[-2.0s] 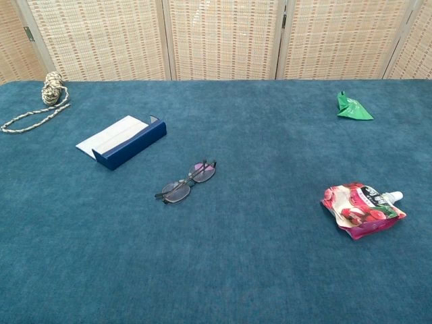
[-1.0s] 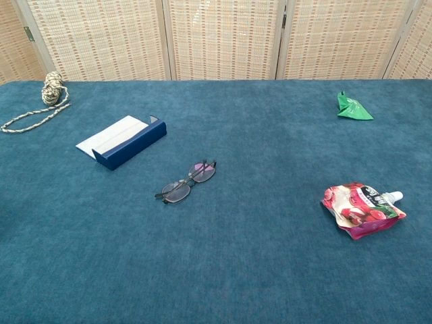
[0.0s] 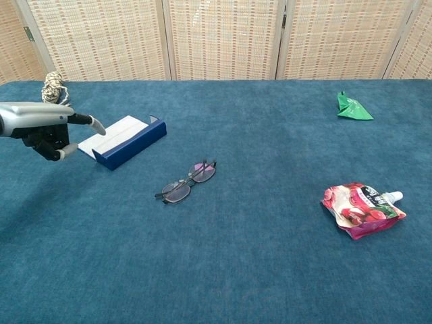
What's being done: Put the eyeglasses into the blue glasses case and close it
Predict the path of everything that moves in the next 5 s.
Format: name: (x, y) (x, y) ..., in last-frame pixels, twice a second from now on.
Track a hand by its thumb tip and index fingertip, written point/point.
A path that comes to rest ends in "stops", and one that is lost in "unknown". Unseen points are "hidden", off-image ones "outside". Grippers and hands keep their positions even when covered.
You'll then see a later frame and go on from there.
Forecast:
blue glasses case: (123, 141) (123, 141) (102, 161) (95, 173) (95, 173) (72, 180) (43, 194) (31, 200) (32, 200) (35, 199) (40, 198)
silver robot hand: (77, 146)/(104, 134) (80, 161)/(105, 151) (78, 172)/(95, 168) (94, 154)/(120, 148) (114, 153)/(137, 147) (89, 154)/(109, 149) (41, 158)/(59, 157) (19, 166)/(42, 166) (20, 183)/(43, 184) (45, 171)/(62, 172) (56, 154)/(83, 143)

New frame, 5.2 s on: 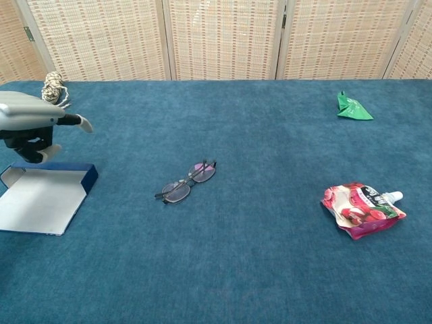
blue glasses case: (42, 197) (42, 197) (43, 196) (67, 178) (78, 170) stops
silver robot hand: (60, 147)/(91, 131) (34, 179)/(73, 137) (58, 175)/(90, 138) (87, 156)/(113, 120) (99, 134)/(122, 101) (131, 150)/(156, 131) (159, 173)/(185, 167) (155, 205)/(182, 201) (130, 200)/(154, 198) (121, 178)/(145, 173) (144, 173)/(166, 162)

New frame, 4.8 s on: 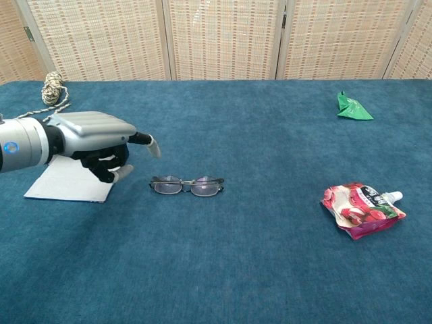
dark-framed eyeglasses: (186, 186) (186, 186) (186, 186) (184, 186) (178, 187) (143, 177) (96, 166) (75, 165) stops
silver robot hand: (132, 167)/(159, 157) (161, 180)/(177, 169) (177, 187)/(185, 180) (180, 187)/(182, 183) (175, 187)/(175, 182) (139, 175)/(137, 170) (93, 165)/(90, 159) (68, 165)/(77, 150) (50, 175)/(81, 135) (44, 180)/(81, 124) (61, 172)/(93, 120)

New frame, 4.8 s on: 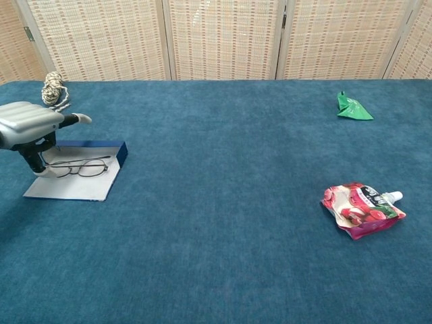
blue glasses case: (78, 169) (78, 169) (78, 169) (78, 169) (78, 169) (78, 169) (78, 169) (78, 169) (78, 169) (78, 169) (84, 162)
dark-framed eyeglasses: (74, 167) (75, 165) (81, 158) (81, 157) (81, 156) (81, 156) (81, 156) (81, 156) (82, 156) (82, 155) (88, 151)
silver robot hand: (56, 176)/(90, 122) (67, 167)/(97, 117) (76, 161)/(101, 111) (73, 158)/(98, 107) (67, 157)/(93, 107) (52, 169)/(83, 121) (47, 195)/(79, 151) (48, 200)/(80, 157) (47, 200)/(78, 158) (48, 200)/(80, 157) (52, 188)/(82, 144)

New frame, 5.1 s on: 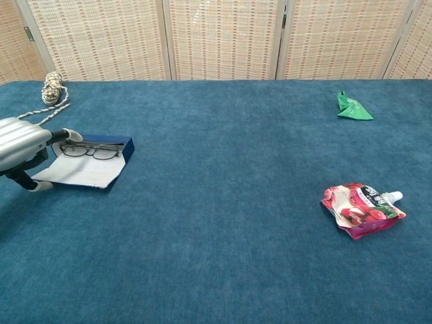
blue glasses case: (85, 161) (91, 154) (95, 149) (91, 154) (74, 171) (75, 166) (77, 153) stops
dark-framed eyeglasses: (90, 151) (93, 148) (96, 146) (92, 152) (77, 171) (77, 165) (79, 155) hidden hidden hidden hidden
silver robot hand: (53, 186)/(82, 140) (68, 169)/(80, 143) (78, 159)/(78, 149) (73, 166)/(68, 161) (49, 180)/(43, 175) (55, 163)/(53, 157) (66, 144)/(65, 138) (72, 137)/(78, 127) (73, 137)/(94, 106) (66, 164)/(90, 132) (73, 163)/(81, 139)

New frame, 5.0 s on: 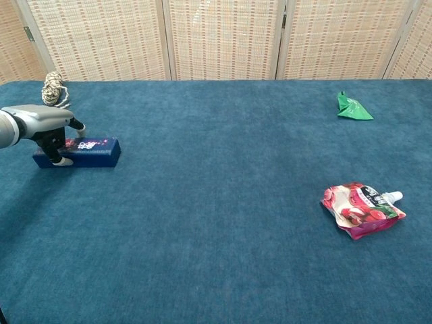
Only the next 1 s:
silver robot hand: (73, 163)/(81, 139) (72, 157)/(90, 110) outside

